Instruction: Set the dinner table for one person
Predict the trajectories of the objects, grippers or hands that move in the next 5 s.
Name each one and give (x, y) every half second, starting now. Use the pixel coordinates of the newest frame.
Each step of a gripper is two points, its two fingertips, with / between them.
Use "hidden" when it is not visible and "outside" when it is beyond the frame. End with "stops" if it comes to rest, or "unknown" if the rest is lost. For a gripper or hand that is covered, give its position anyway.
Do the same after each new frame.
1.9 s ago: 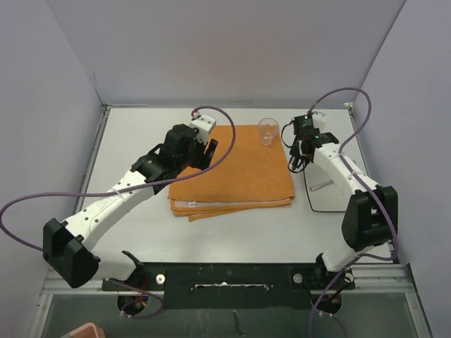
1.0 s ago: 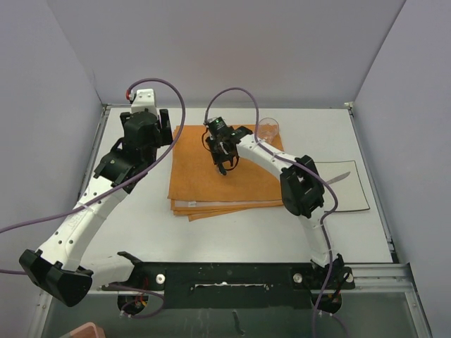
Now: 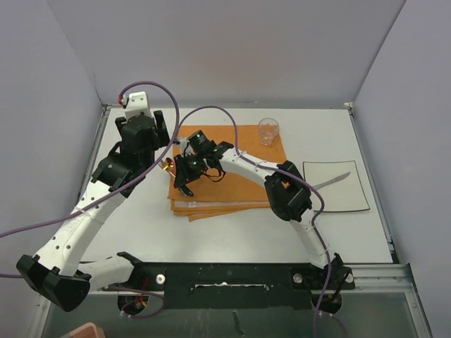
gold spoon: (175, 177) (182, 200) (189, 223) hidden hidden hidden (219, 239) stops
gold fork with green handle: (177, 178) (184, 202) (191, 226) (208, 234) (228, 238) (228, 240) (223, 241) stops
silver fork: (174, 179) (181, 203) (188, 227) (206, 235) (227, 239) (227, 242) (221, 244) (223, 245) stops
robot's right gripper: (175, 186)/(178, 185) (160, 197)/(162, 196) (185, 236)/(186, 234) (224, 243)/(224, 239) (246, 237)/(245, 232) (236, 242)/(235, 238) (232, 244)/(230, 240) (232, 245)/(229, 233) (226, 215)/(228, 200) (284, 149)/(300, 152) (307, 173)/(314, 182)

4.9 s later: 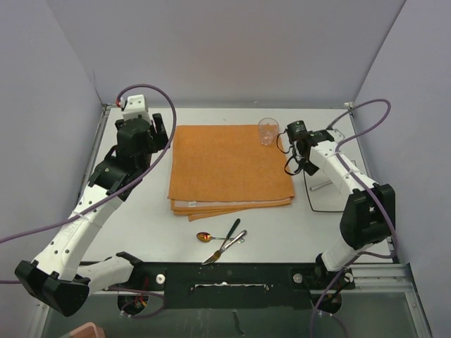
silver table knife: (330, 181) (330, 181) (330, 181) (330, 180) (330, 179) (331, 180) (330, 167) (269, 153) (237, 190) (226, 208) (221, 214)
robot's right gripper: (305, 163)/(313, 171) (320, 177)/(326, 187) (326, 184)/(332, 193) (325, 183)/(331, 191) (325, 177)/(331, 186) (328, 184)/(329, 186) (326, 170)/(328, 172) (268, 156)/(271, 155) (242, 195)/(243, 193) (229, 217)/(229, 214) (231, 217)/(231, 215)

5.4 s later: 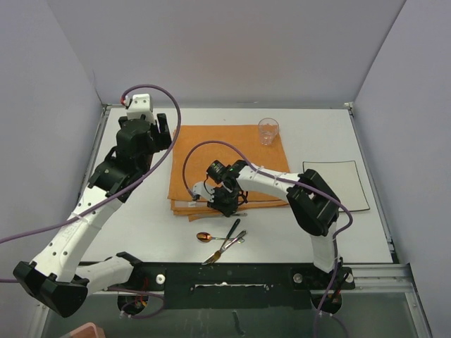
robot's left gripper: (145, 130)/(166, 129) (145, 131)/(166, 129) (161, 129)/(182, 131) (200, 140)/(217, 147) (206, 155)/(221, 165) (204, 161)/(220, 171) (232, 147)/(246, 153) (268, 145)/(279, 146) (298, 175)/(307, 176) (289, 178)/(301, 177) (305, 175)/(317, 174)
robot's right gripper: (227, 216)/(227, 213) (222, 210)/(225, 199) (262, 156)/(281, 158) (295, 174)/(313, 193) (313, 202)/(329, 224) (312, 199)/(328, 220) (282, 162)/(313, 165) (270, 176)/(298, 161) (251, 188)/(271, 165) (249, 190)/(267, 165) (243, 189)/(260, 164)

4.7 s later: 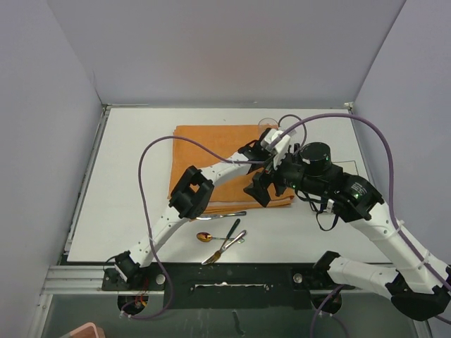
white square plate: (335, 187) (335, 187) (335, 187) (336, 187) (336, 187) (336, 187) (332, 187) (325, 187) (319, 184) (312, 181) (291, 184)
robot's left gripper: (297, 174)/(309, 173) (305, 176)/(317, 176) (300, 177)/(312, 176) (302, 175)/(314, 174) (304, 174)/(315, 171) (305, 173)/(310, 171) (303, 174)/(304, 173) (292, 173)/(293, 173) (291, 167)/(293, 167) (285, 162)/(287, 162) (250, 164)/(251, 164)
robot's right gripper: (244, 189)/(261, 164) (241, 189)/(258, 164) (240, 184)/(258, 159) (239, 183)/(258, 159) (239, 183)/(258, 159) (238, 183)/(256, 158) (236, 182)/(255, 157) (235, 179)/(253, 154) (234, 179)/(253, 155) (244, 178)/(267, 158) (302, 142)/(332, 152)

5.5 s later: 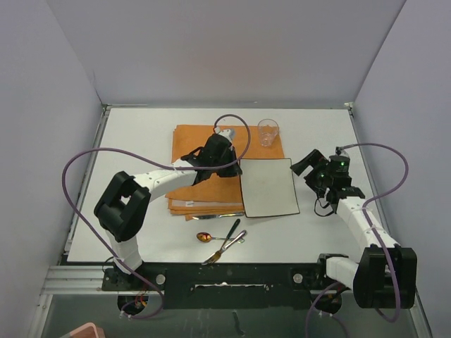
orange cloth placemat: (228, 169) (228, 169) (228, 169) (226, 168) (225, 168) (223, 166) (222, 165) (222, 165) (222, 165) (221, 165) (216, 163)
white square plate: (268, 188) (268, 188) (267, 188) (265, 187) (264, 187) (264, 187) (264, 187) (262, 189) (262, 189) (261, 188) (249, 179)
robot's left gripper: (239, 171)/(241, 171) (238, 172)/(240, 172) (237, 172)/(239, 172) (237, 172)/(238, 172) (234, 171)/(236, 170) (231, 169)/(232, 168) (236, 170)/(238, 170) (222, 166)/(231, 166) (216, 161)/(228, 162) (206, 155)/(219, 156) (164, 172)/(177, 167)
robot's right gripper: (291, 167)/(308, 182) (287, 173)/(304, 185) (282, 183)/(300, 195) (281, 183)/(294, 189) (283, 186)/(288, 189) (284, 186)/(285, 187) (278, 171)/(280, 171) (278, 182)/(285, 184) (289, 207)/(301, 216) (280, 207)/(292, 216) (274, 190)/(276, 192)

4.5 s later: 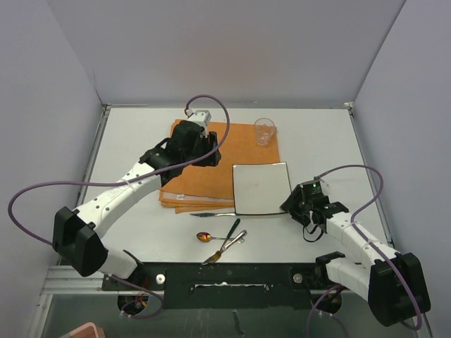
white square plate: (262, 189) (249, 179) (250, 180) (251, 179) (247, 170) (237, 164) (230, 160) (221, 155) (217, 153) (218, 156) (218, 158)
robot's left gripper: (207, 155)/(220, 156) (166, 168)/(180, 164) (162, 182)/(169, 180) (169, 178)/(173, 177) (180, 179)/(184, 178) (182, 179)/(186, 179) (184, 179)/(186, 179) (185, 180)/(187, 179) (187, 182)/(189, 181) (186, 178)/(188, 177) (176, 165)/(179, 164)
robot's right gripper: (281, 207)/(292, 216) (274, 189)/(276, 191) (276, 194)/(279, 196) (278, 189)/(281, 191) (268, 174)/(271, 175) (259, 170)/(261, 172) (251, 170)/(254, 172) (241, 167)/(244, 169) (238, 166)/(241, 168) (240, 179)/(256, 189) (267, 166)/(269, 167)

